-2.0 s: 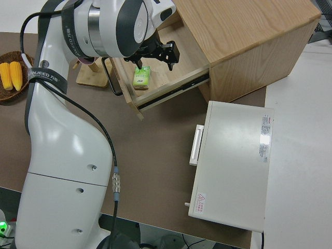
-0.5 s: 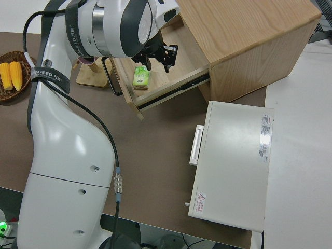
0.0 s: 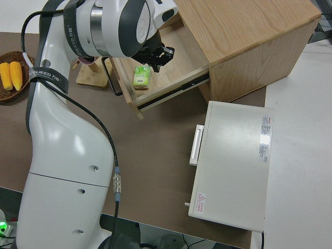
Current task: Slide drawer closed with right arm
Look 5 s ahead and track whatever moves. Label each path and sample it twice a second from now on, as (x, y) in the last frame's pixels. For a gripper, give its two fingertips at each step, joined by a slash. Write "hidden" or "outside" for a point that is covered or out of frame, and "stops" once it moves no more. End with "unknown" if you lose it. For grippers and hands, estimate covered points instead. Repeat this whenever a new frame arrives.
wooden drawer with black handle: (154, 62) (154, 62) (154, 62) (154, 62) (154, 62) (154, 62) (154, 62) (155, 62) (162, 58) (170, 54) (179, 50)
small green carton: (142, 78) (142, 78) (142, 78) (142, 78) (142, 78) (142, 78) (142, 78) (143, 77) (151, 74) (158, 70) (168, 66)
black robot gripper: (156, 72)/(158, 72) (148, 74)/(150, 74) (125, 76)/(127, 75) (97, 77)/(100, 76) (70, 79)/(73, 77) (76, 83)/(78, 81) (86, 87)/(89, 85) (97, 89)/(100, 87) (108, 85)/(111, 83) (119, 81)/(122, 80) (132, 78)/(135, 76)

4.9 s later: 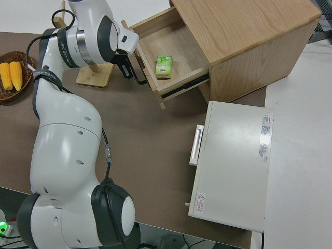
wooden drawer with black handle: (175, 52) (189, 46) (204, 39) (217, 33) (223, 30) stops
small green carton: (164, 67) (178, 61) (193, 54) hidden hidden hidden hidden hidden hidden hidden hidden
black robot gripper: (128, 78)/(131, 77) (144, 75)/(148, 74) (161, 72)/(164, 70) (174, 71)/(178, 70) (175, 70)/(179, 69) (167, 68)/(171, 67) (158, 67)/(162, 65) (133, 69)/(136, 67) (119, 71)/(128, 70) (112, 72)/(131, 73) (105, 73)/(133, 76)

